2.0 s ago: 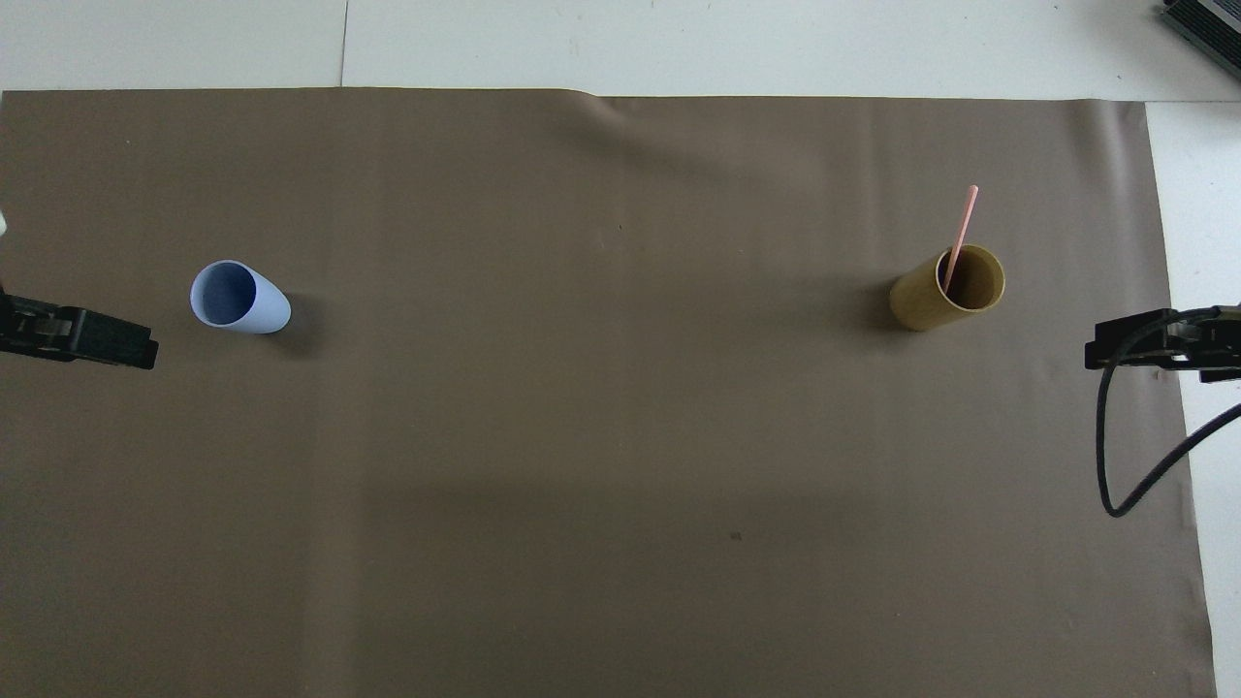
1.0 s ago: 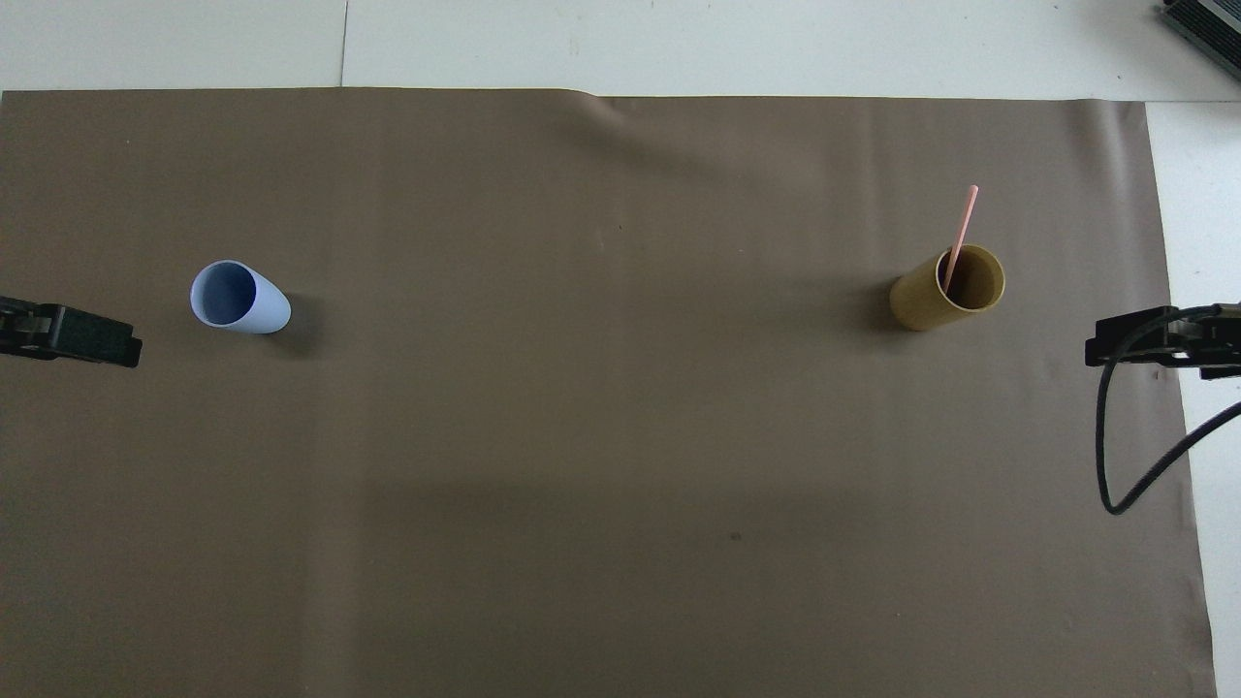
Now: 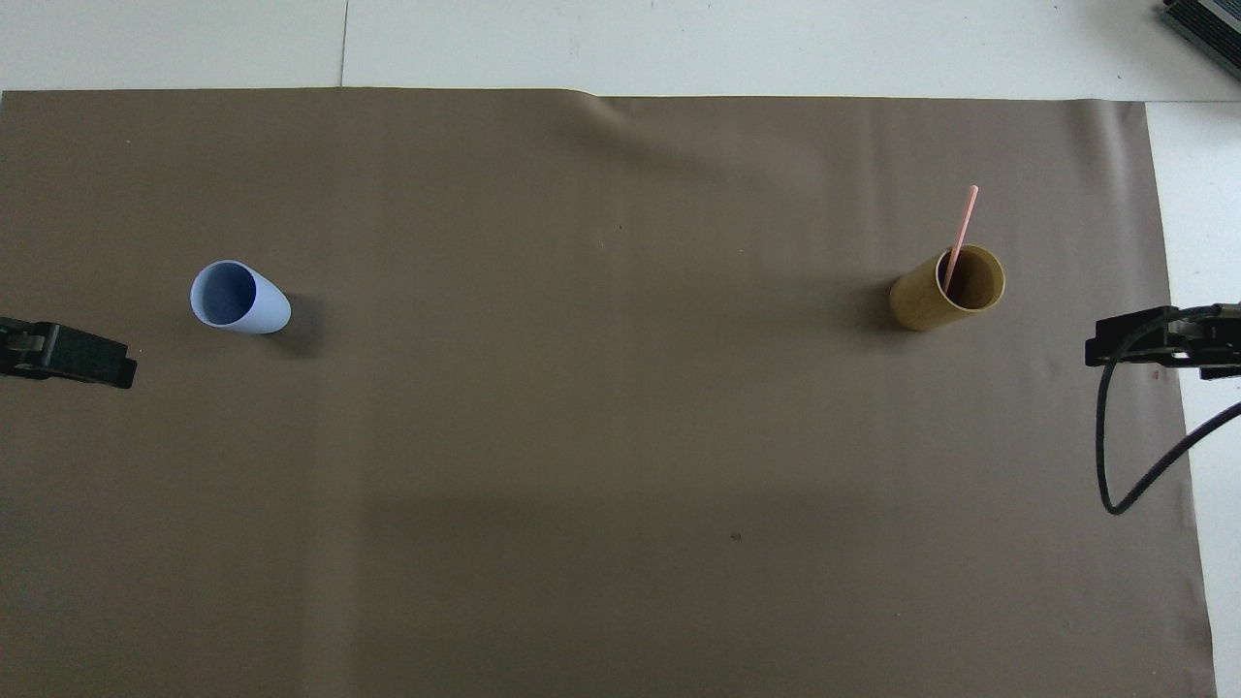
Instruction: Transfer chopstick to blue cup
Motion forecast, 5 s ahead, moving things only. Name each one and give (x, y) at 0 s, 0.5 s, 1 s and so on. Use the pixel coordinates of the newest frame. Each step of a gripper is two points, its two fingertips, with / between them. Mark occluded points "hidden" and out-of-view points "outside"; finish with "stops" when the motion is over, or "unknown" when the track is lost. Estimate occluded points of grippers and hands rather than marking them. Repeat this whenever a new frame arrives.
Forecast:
blue cup: (241, 299) (241, 299) (241, 299) (241, 299) (241, 299) (241, 299) (244, 302) (263, 302) (377, 313) (513, 356) (589, 399)
robot's left gripper: (119, 372)/(1, 362) (97, 352)/outside (106, 334)/outside (151, 289)/(59, 274) (181, 285)/(103, 273) (226, 300)/(159, 291) (217, 302)/(203, 301) (229, 300)/(226, 300) (342, 311)/(339, 311) (487, 359)/(483, 359) (567, 409)/(563, 410)
robot's right gripper: (1203, 365)/(1094, 353) (1203, 365)/(1094, 353) (1202, 365)/(1094, 352) (1203, 364)/(1094, 351) (1203, 364)/(1094, 351) (1202, 364)/(1094, 351) (1202, 364)/(1094, 351) (1201, 350)/(1093, 346) (1193, 329)/(1089, 342) (1142, 270)/(1048, 296) (1052, 192)/(976, 230)

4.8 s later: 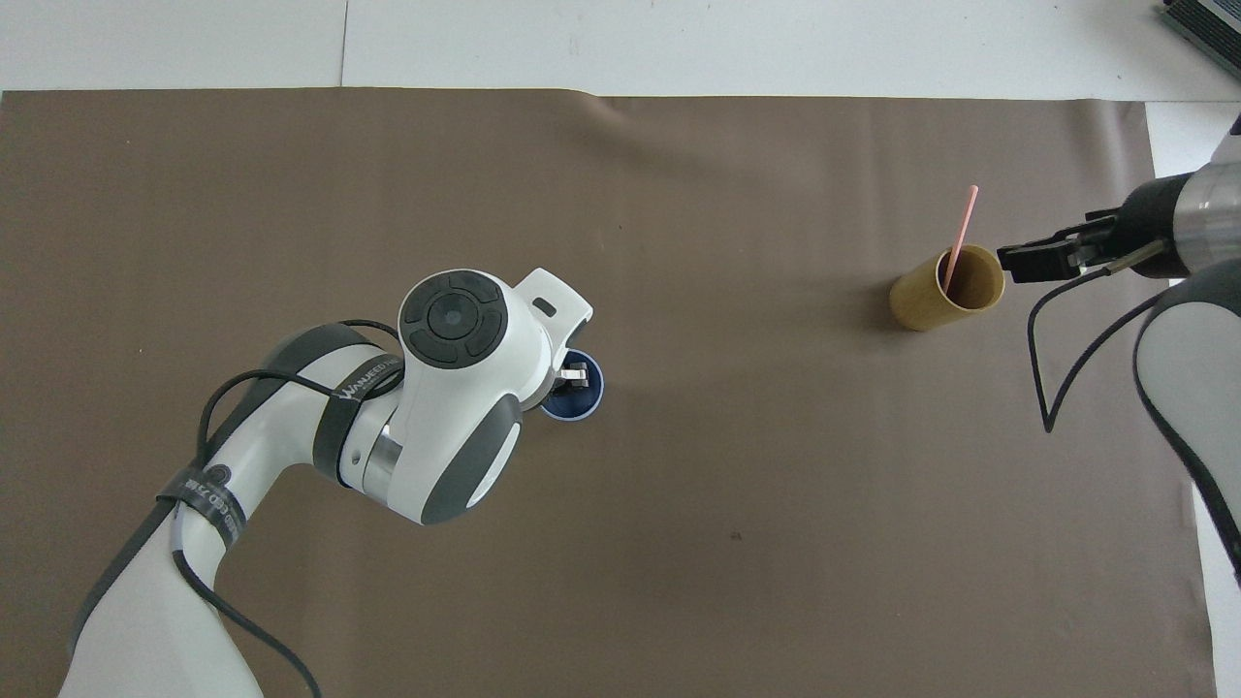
blue cup: (570, 386) (611, 413) stops
pink chopstick: (958, 246) (958, 246) (958, 246) (958, 246) (967, 247) (982, 254) (970, 272) (840, 299) (666, 341) (608, 350) (606, 372)
robot's left gripper: (540, 390)/(536, 391) (586, 415)/(576, 416) (614, 407)/(562, 413) (582, 369)/(506, 381) (469, 361)/(385, 367) (284, 335)/(187, 329) (141, 326)/(24, 310) (136, 334)/(18, 318) (138, 337)/(20, 320) (124, 360)/(6, 346) (123, 361)/(6, 347)
robot's right gripper: (1087, 222)/(1004, 256) (1020, 183)/(948, 217) (998, 171)/(931, 200) (969, 179)/(947, 189) (963, 180)/(956, 182) (996, 167)/(989, 171) (1006, 173)/(998, 177) (838, 204)/(830, 208) (648, 246)/(640, 249) (587, 258)/(579, 262) (582, 289)/(575, 292)

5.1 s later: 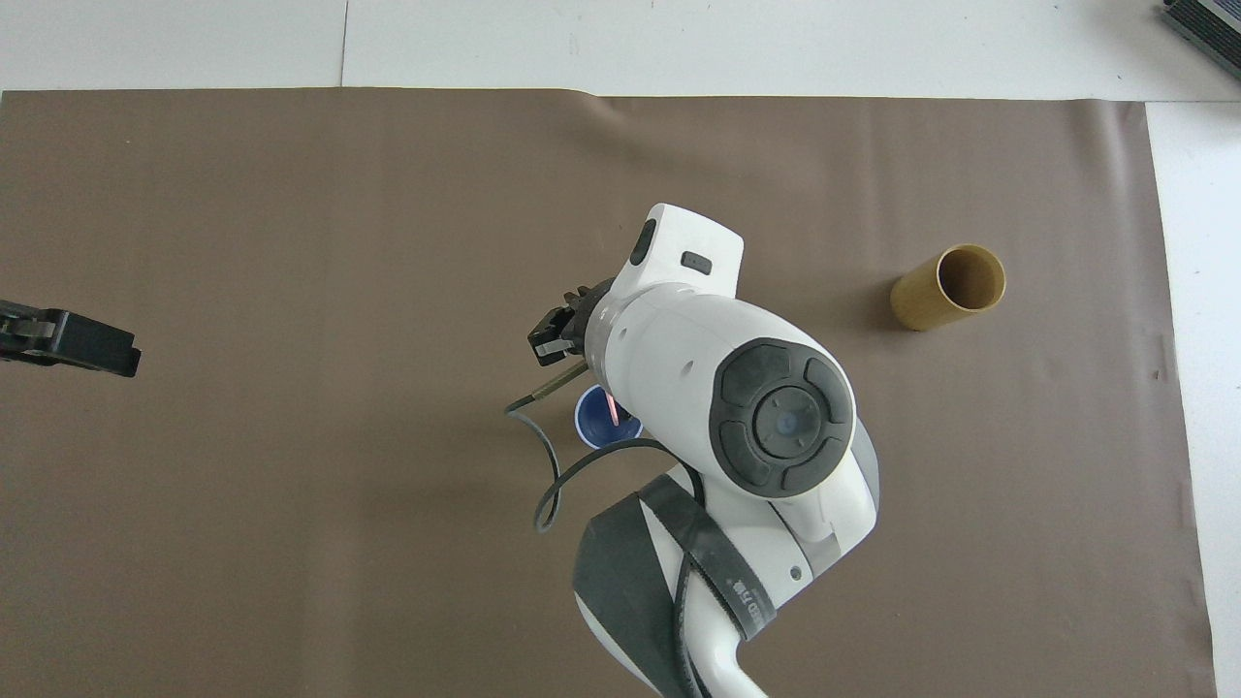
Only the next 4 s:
robot's right gripper: (582, 296)/(575, 300) (593, 318)/(552, 340) (678, 274)/(593, 307) (922, 264)/(822, 276) (1107, 295)/(997, 289) (1183, 335)/(1072, 319) (1202, 346)/(1086, 340) stops

